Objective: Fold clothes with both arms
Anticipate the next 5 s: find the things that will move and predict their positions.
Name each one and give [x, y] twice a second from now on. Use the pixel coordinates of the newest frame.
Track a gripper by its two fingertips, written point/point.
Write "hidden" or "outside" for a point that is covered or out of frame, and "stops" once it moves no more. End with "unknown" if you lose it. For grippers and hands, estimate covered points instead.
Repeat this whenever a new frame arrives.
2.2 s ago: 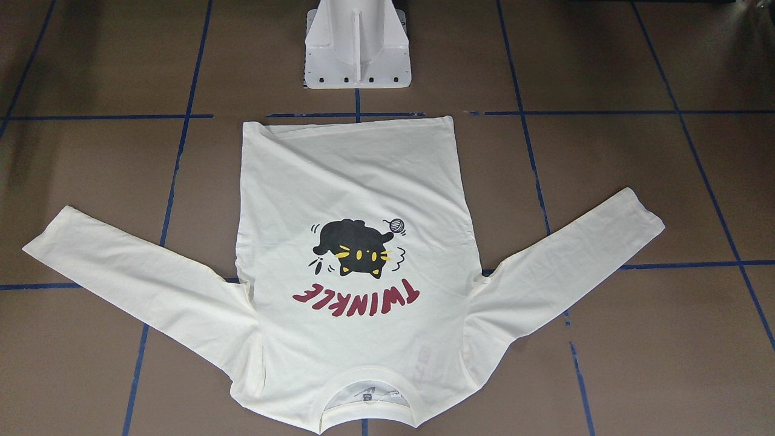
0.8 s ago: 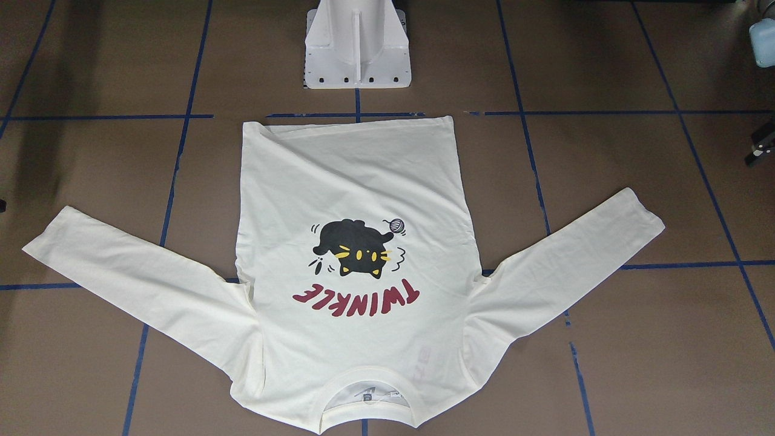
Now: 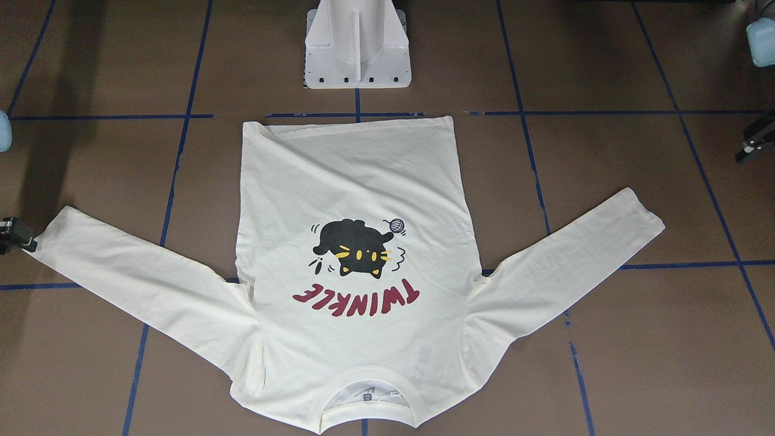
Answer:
robot's right gripper: [38, 247]/[1, 251] [47, 247]/[39, 247] [113, 230]/[113, 230] [123, 232]/[120, 232] [55, 253]/[39, 251] [34, 260]/[12, 256] [36, 260]/[17, 256] [44, 256]/[26, 253] [44, 243]/[43, 243] [126, 244]/[126, 244] [295, 252]/[294, 252]

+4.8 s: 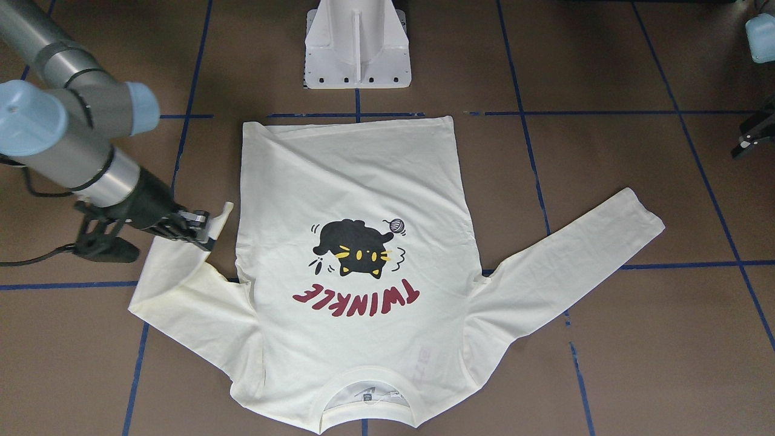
cream long-sleeved shirt: [366, 277] [373, 277] [380, 276] [383, 276] [383, 276] [383, 276] [382, 276] [382, 276] [377, 277] [370, 277] [364, 276]
robot's left gripper: outside/[734, 158] outside/[730, 156] [768, 171]/[724, 152] [722, 182]/[683, 162] [704, 224]/[664, 218] [689, 236]/[657, 232] [674, 235]/[650, 232] [651, 229]/[651, 229] [596, 202]/[596, 202] [404, 207]/[403, 207] [274, 238]/[271, 238]
robot's right gripper: [209, 247]/[208, 247] [407, 250]/[407, 250] [493, 229]/[474, 231] [476, 243]/[426, 244] [303, 267]/[258, 267] [267, 261]/[222, 263] [267, 254]/[222, 257] [266, 247]/[222, 251] [227, 239]/[183, 242] [118, 233]/[74, 240] [82, 232]/[39, 239]

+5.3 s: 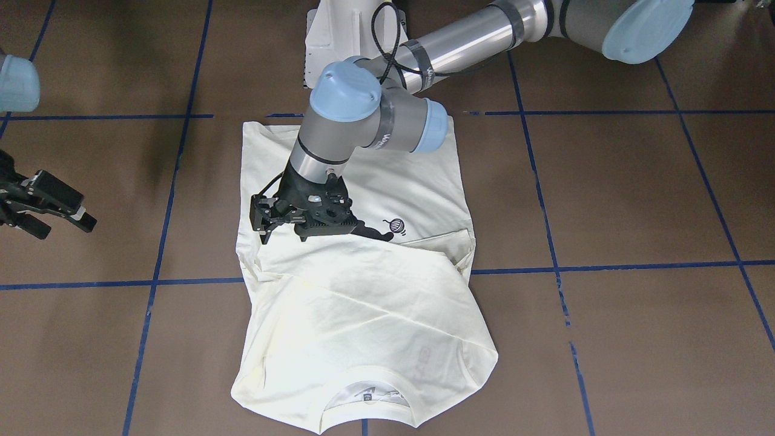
robot's left gripper: [298, 240]/[266, 242] [400, 201]/[369, 198] [477, 173]/[450, 171] [484, 175]/[457, 174] [484, 175]/[454, 173] [486, 175]/[455, 174] [487, 174]/[456, 173] [486, 173]/[455, 172] [485, 172]/[454, 171] [488, 166]/[458, 167] [472, 128]/[448, 134]
robot's right gripper: [93, 228]/[50, 235] [221, 193]/[183, 192] [287, 130]/[255, 124] [281, 123]/[253, 114] [273, 137]/[246, 126] [271, 139]/[245, 128] [269, 141]/[243, 129] [264, 144]/[240, 133] [254, 143]/[245, 139] [251, 134]/[250, 134] [249, 130]/[248, 130]

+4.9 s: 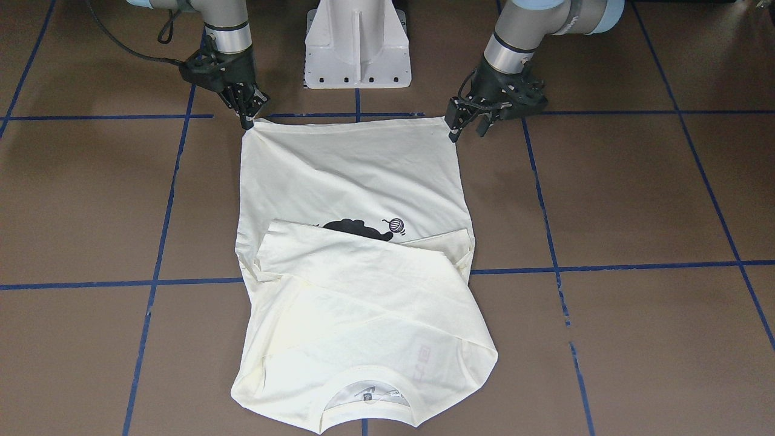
cream long-sleeved shirt: [360, 276] [360, 276] [360, 276] [360, 276] [360, 276] [360, 276] [359, 268] [355, 242] [353, 238] [355, 272] [354, 283]
robot's left gripper: [477, 135]/[452, 140] [460, 111]/[437, 118] [457, 109]/[434, 116] [457, 114]/[436, 121] [446, 120]/[444, 121] [441, 120]/[441, 121] [439, 110]/[438, 110] [436, 53]/[435, 53] [438, 127]/[437, 128] [471, 234]/[470, 235] [486, 299]/[485, 300]
robot's right gripper: [249, 130]/[249, 130] [248, 132]/[247, 132] [247, 133]/[247, 132] [246, 133]/[246, 133] [246, 133]/[246, 133] [246, 133]/[246, 133] [247, 127]/[247, 126] [233, 83]/[232, 82] [234, 154]/[233, 153] [217, 260]/[216, 259] [213, 329]/[213, 329]

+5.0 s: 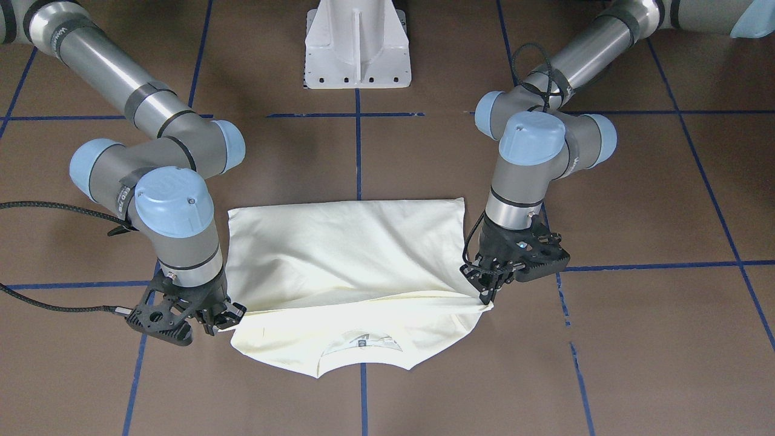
cream long-sleeved shirt: [354, 283] [354, 285] [354, 285] [354, 285] [344, 271] [324, 241] [303, 211] [296, 197] [293, 188] [291, 179] [291, 179]
robot's left gripper: [486, 301]/[485, 301] [501, 301]/[482, 304] [515, 275]/[492, 278] [517, 273]/[494, 276] [517, 272]/[494, 275] [517, 272]/[494, 275] [514, 264]/[490, 267] [484, 211]/[460, 210] [429, 161]/[408, 162] [422, 168]/[402, 171] [420, 182]/[400, 186]
robot's right gripper: [214, 331]/[213, 330] [234, 328]/[213, 322] [239, 247]/[201, 234] [249, 231]/[218, 215] [242, 229]/[225, 221] [236, 216]/[236, 216] [228, 121]/[228, 121] [255, 52]/[249, 52] [257, 84]/[227, 80] [238, 130]/[205, 120] [235, 136]/[202, 127]

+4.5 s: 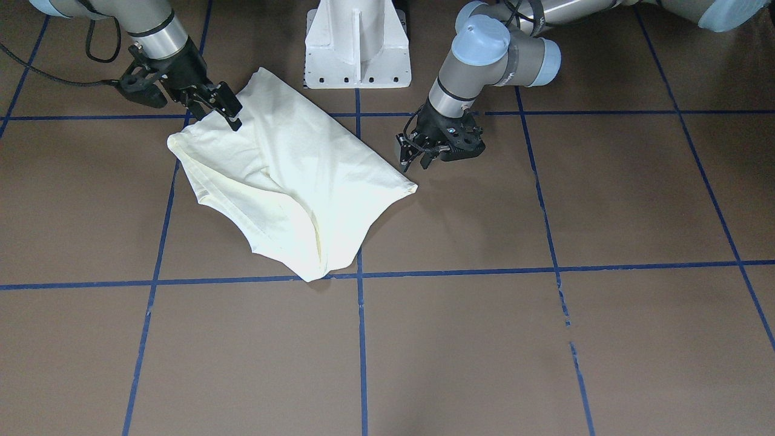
cream long-sleeved shirt: [291, 179] [291, 179] [293, 182] [322, 210] [351, 237] [369, 254] stops
robot's left gripper: [422, 167]/[402, 170] [420, 182]/[400, 186] [413, 191]/[406, 192] [443, 227]/[442, 227] [455, 322]/[455, 322] [464, 294]/[448, 298] [478, 270]/[462, 272] stops
robot's right gripper: [239, 129]/[206, 120] [235, 136]/[202, 127] [234, 138]/[201, 128] [235, 139]/[202, 130] [258, 144]/[224, 136] [293, 160]/[260, 151] [326, 176]/[294, 163] [336, 170]/[305, 157] [332, 166]/[302, 154] [324, 167]/[296, 155] [319, 167]/[301, 159]

